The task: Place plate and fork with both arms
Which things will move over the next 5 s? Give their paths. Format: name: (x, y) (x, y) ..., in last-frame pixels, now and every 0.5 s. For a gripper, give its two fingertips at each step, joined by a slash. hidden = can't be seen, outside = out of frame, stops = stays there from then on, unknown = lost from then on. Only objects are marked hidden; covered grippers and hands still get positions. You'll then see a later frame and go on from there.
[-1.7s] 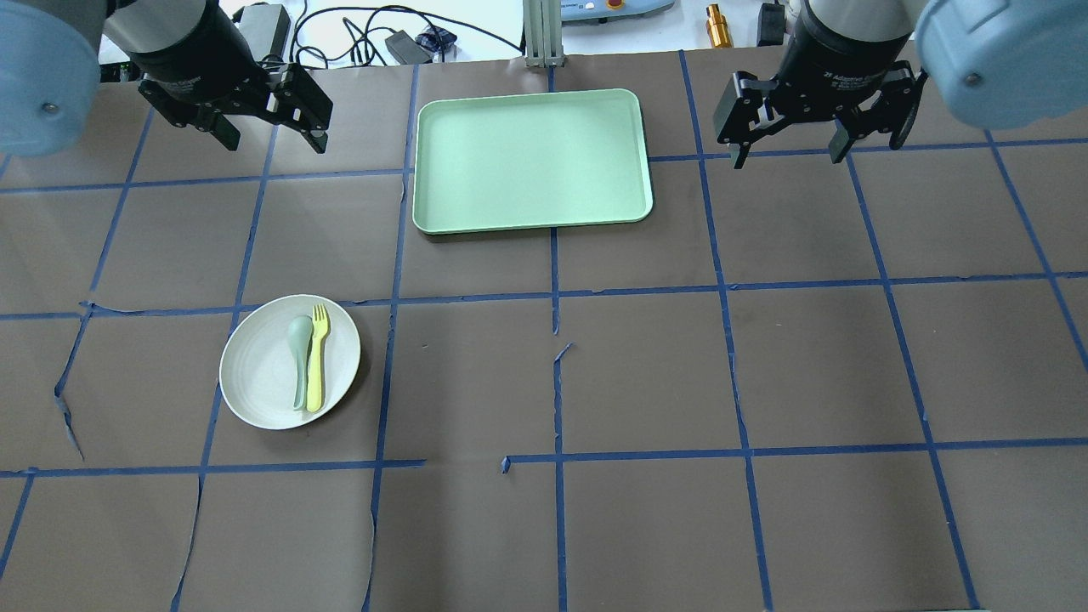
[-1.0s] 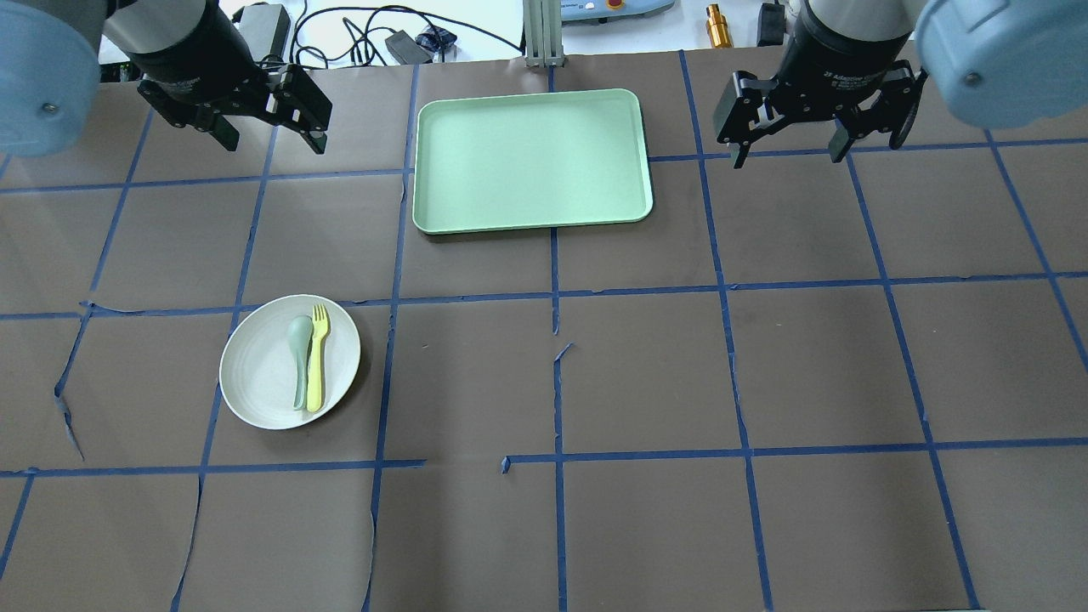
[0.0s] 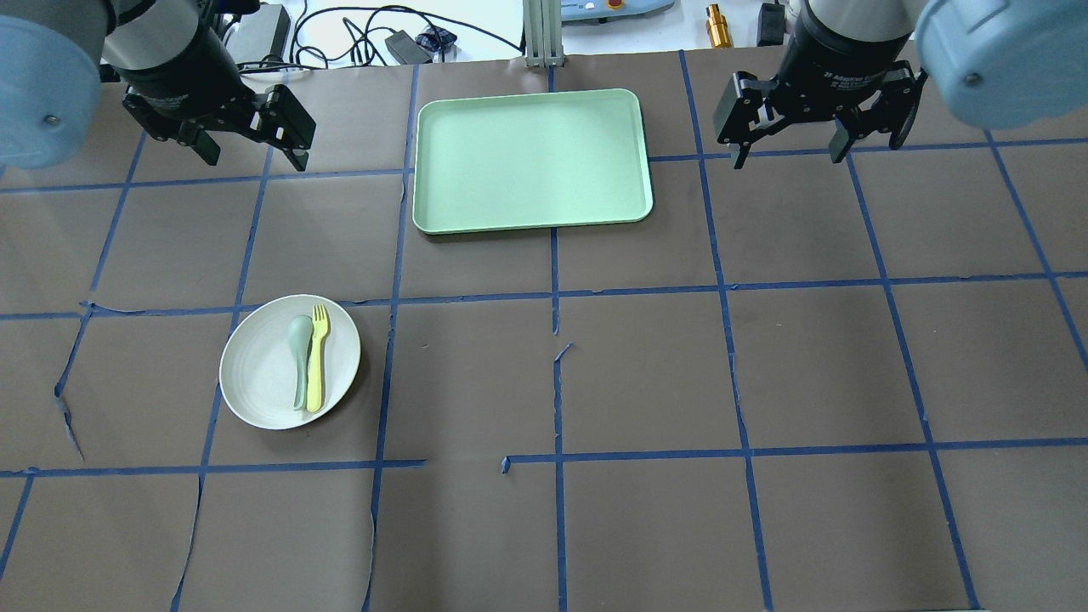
white round plate: (289, 360) (289, 360) (289, 360) (289, 360) (294, 352) (306, 332) (331, 288) (375, 219) (457, 169) (516, 153) (525, 156)
yellow plastic fork: (316, 359) (316, 359) (316, 359) (316, 359) (320, 351) (331, 331) (355, 288) (398, 218) (476, 171) (534, 155) (542, 157)
pale green spoon: (301, 357) (301, 357) (301, 357) (301, 357) (305, 350) (315, 332) (338, 291) (380, 225) (459, 178) (517, 163) (525, 165)
robot's left gripper: (219, 160)/(301, 164) (148, 218)/(225, 224) (156, 311)/(218, 314) (190, 361)/(239, 359) (213, 371)/(237, 370) (229, 360)/(233, 360) (260, 301)/(263, 300) (312, 230)/(315, 229) (400, 172)/(402, 171) (458, 158)/(460, 157) (469, 159)/(474, 158)

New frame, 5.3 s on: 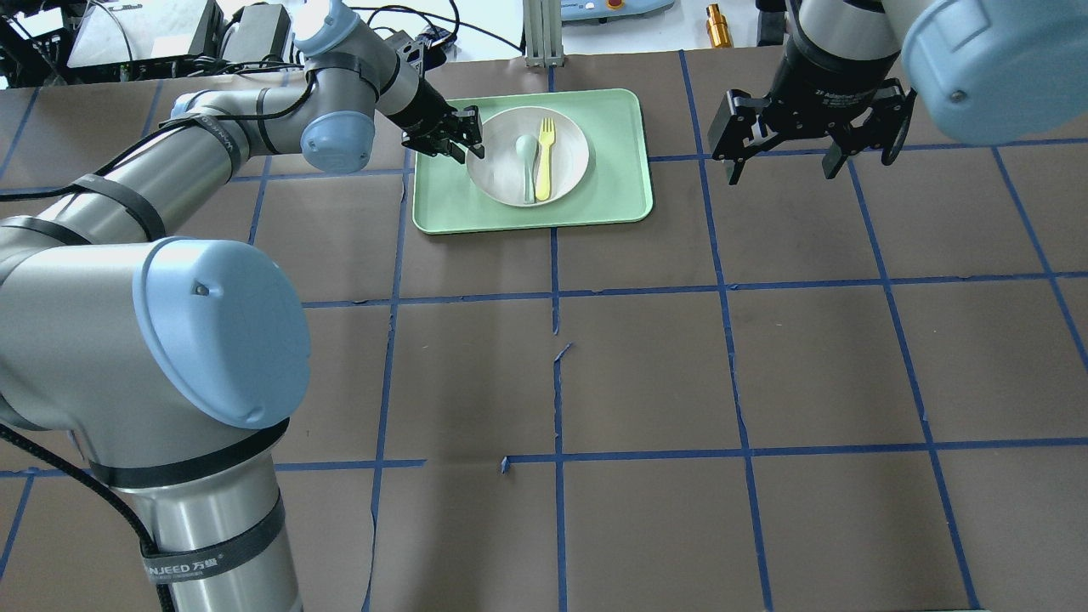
robot's left gripper: (466, 156)/(477, 153) (377, 148)/(425, 133) (275, 159)/(341, 148) (272, 166)/(353, 152) (284, 194)/(369, 181) (286, 200)/(370, 188) stops
robot's right gripper: (737, 176)/(825, 171) (737, 175)/(825, 170) (736, 175)/(824, 171) (734, 172)/(823, 168) (734, 169)/(822, 165) (696, 137)/(776, 134) (582, 110)/(647, 109) (522, 126)/(578, 135) (528, 151)/(567, 157) (538, 162)/(561, 164) (540, 165)/(559, 166)

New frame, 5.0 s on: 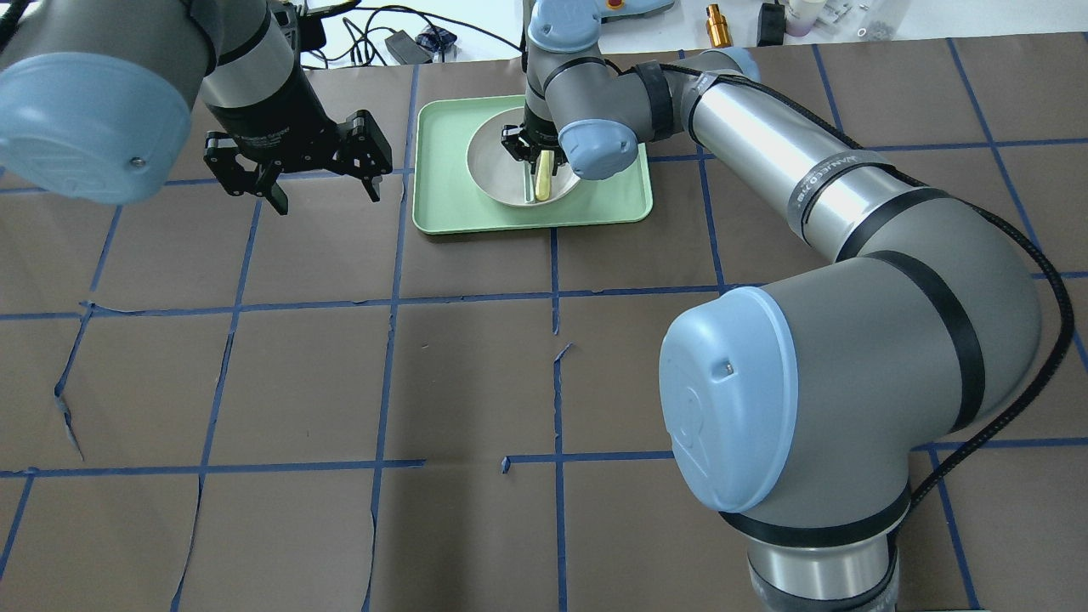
yellow plastic fork: (544, 158) (544, 158) (546, 154) (549, 148) (585, 123) (606, 135) (615, 144) stops
robot's right gripper: (539, 165)/(559, 167) (541, 168)/(560, 170) (544, 173)/(559, 174) (548, 161)/(560, 162) (580, 132)/(593, 132) (601, 151)/(613, 151) (612, 154)/(626, 154) (607, 156)/(647, 154) (645, 141)/(709, 136) (737, 156)/(819, 153) (755, 161)/(841, 160)

